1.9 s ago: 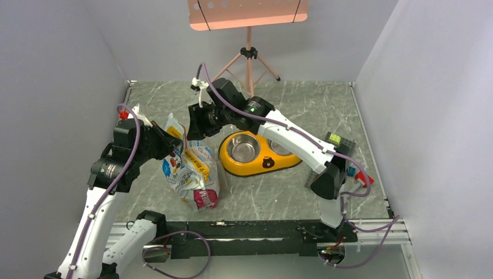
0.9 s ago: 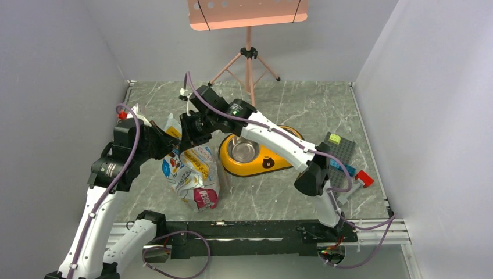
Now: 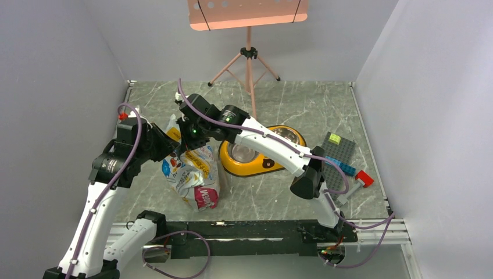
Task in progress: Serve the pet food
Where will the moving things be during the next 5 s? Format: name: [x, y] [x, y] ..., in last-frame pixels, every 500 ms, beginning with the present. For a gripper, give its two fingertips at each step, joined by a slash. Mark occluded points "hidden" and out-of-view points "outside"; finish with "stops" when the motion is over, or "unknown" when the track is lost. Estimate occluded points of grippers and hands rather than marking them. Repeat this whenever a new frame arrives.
pet food bag: [192, 169] [193, 169] [193, 169] [193, 168] [194, 167] [194, 166] [192, 166] [191, 166] [181, 167] [170, 164] [166, 157]
robot's left gripper: [177, 145]/[179, 144] [177, 149]/[181, 147] [184, 150]/[185, 149] [177, 143]/[177, 143] [178, 136]/[178, 136] [175, 138]/[175, 138] [173, 141]/[173, 141] [162, 151]/[179, 141] [154, 153]/[154, 153] [132, 129]/[132, 129] [146, 130]/[149, 129]
robot's right gripper: [183, 148]/[183, 148] [185, 149]/[185, 149] [188, 147]/[188, 147] [200, 138]/[200, 138] [188, 130]/[205, 122] [195, 146]/[213, 137] [196, 135]/[196, 135] [191, 140]/[191, 140] [191, 140]/[191, 140] [182, 132]/[182, 132] [190, 140]/[190, 140]

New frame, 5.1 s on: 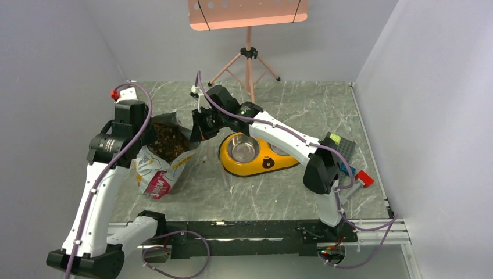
pet food bag: [165, 156] [169, 158] [173, 160] [175, 161] [176, 162] [176, 162] [178, 163] [182, 168] [186, 170] [183, 169] [178, 167]
clear plastic scoop: [220, 167] [220, 167] [220, 167] [220, 167] [220, 167] [231, 164] [247, 165] [232, 173] [214, 168] [198, 165] [188, 163]
robot's left gripper: [143, 134]/[152, 132] [152, 136]/[152, 136] [167, 143]/[167, 143] [176, 146]/[176, 146] [175, 146]/[175, 146] [173, 145]/[173, 145] [185, 148]/[185, 148] [199, 152]/[199, 152] [207, 156]/[207, 156] [196, 153]/[196, 153] [192, 151]/[192, 151]
robot's right gripper: [191, 141]/[191, 141] [191, 144]/[199, 141] [227, 160]/[243, 152] [223, 183]/[237, 177] [214, 176]/[222, 172] [237, 179]/[241, 176] [260, 178]/[264, 175] [253, 189]/[257, 185] [241, 182]/[245, 178] [216, 168]/[219, 164] [205, 158]/[208, 155]

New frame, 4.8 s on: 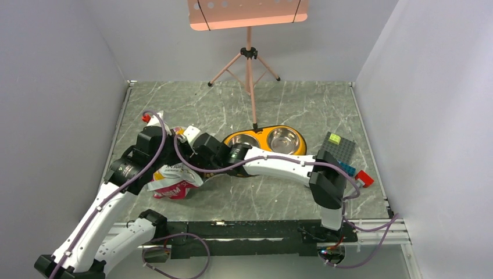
clear plastic scoop: [187, 163] [189, 163] [199, 161] [209, 160] [213, 161] [225, 158] [240, 153] [247, 151] [246, 155] [248, 153] [250, 151]
robot's left gripper: [190, 150]/[190, 150] [188, 151]/[188, 151] [188, 147]/[188, 147] [187, 146]/[187, 146] [191, 143]/[191, 143] [193, 144]/[193, 144] [185, 135]/[185, 135] [172, 136]/[172, 136] [175, 139]/[175, 139] stops
robot's right gripper: [204, 160]/[207, 156] [205, 160]/[209, 156] [212, 163]/[216, 159] [227, 170]/[231, 165] [235, 174]/[239, 170] [246, 173]/[249, 169] [258, 170]/[262, 165] [272, 166]/[276, 163] [266, 174]/[270, 171] [254, 164]/[259, 162] [257, 157]/[261, 158]

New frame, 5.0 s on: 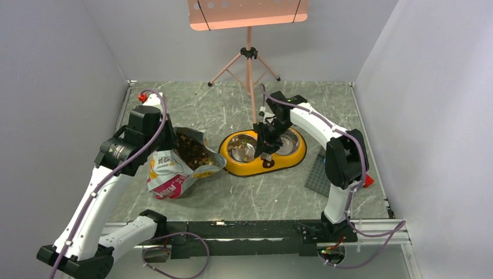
clear plastic scoop: [250, 151] [254, 150] [254, 151] [248, 153] [234, 157] [223, 161] [212, 163] [198, 150] [205, 149] [211, 148] [213, 140]
robot's left gripper: [176, 137]/[176, 137] [177, 135]/[177, 135] [180, 134]/[180, 134] [183, 138]/[183, 138] [189, 144]/[189, 144] [194, 150]/[194, 150] [199, 151]/[199, 151] [197, 143]/[197, 143] [192, 142]/[192, 142] [189, 142]/[189, 142] [188, 141]/[188, 141]
robot's right gripper: [257, 157]/[261, 158] [260, 151]/[264, 154] [263, 153]/[267, 155] [256, 161]/[261, 160] [248, 168]/[252, 164] [223, 168]/[227, 165] [227, 175]/[231, 171] [207, 151]/[211, 148] [215, 147]/[218, 144] [225, 152]/[229, 149] [228, 150]/[232, 146]

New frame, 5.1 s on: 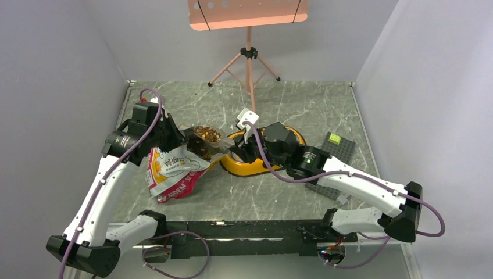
clear plastic scoop: [213, 137] [219, 133] [235, 139] [251, 144] [265, 149] [278, 148] [284, 147] [286, 144] [289, 144] stops
robot's right gripper: [231, 146]/[234, 142] [237, 144]/[241, 139] [249, 149]/[253, 144] [264, 152]/[269, 148] [274, 160]/[278, 157] [282, 159]/[287, 157] [290, 158]/[295, 157] [287, 150]/[292, 150] [295, 148]/[300, 150] [291, 151]/[295, 153] [295, 147]/[298, 150]

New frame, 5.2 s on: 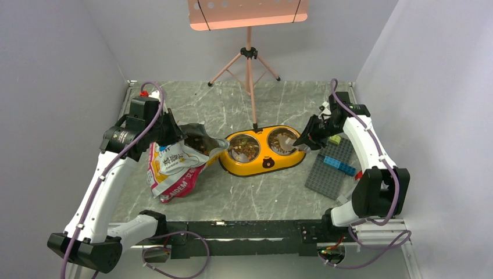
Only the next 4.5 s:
clear plastic scoop: [292, 143] [293, 143] [281, 147] [253, 155] [241, 161] [230, 170] stops
robot's left gripper: [185, 136]/[185, 136] [185, 136]/[185, 136] [181, 139]/[181, 139] [172, 141]/[172, 141] [170, 143]/[170, 143] [171, 143]/[171, 143] [174, 146]/[174, 146] [175, 146]/[175, 146] [158, 113]/[176, 111] [163, 117]/[183, 115]
robot's right gripper: [295, 146]/[299, 149] [296, 147]/[300, 150] [279, 160]/[283, 161] [255, 192]/[259, 189] [265, 191]/[269, 187] [254, 173]/[273, 160] [196, 161]/[213, 149] [204, 156]/[204, 156] [191, 120]/[191, 120] [194, 113]/[194, 113]

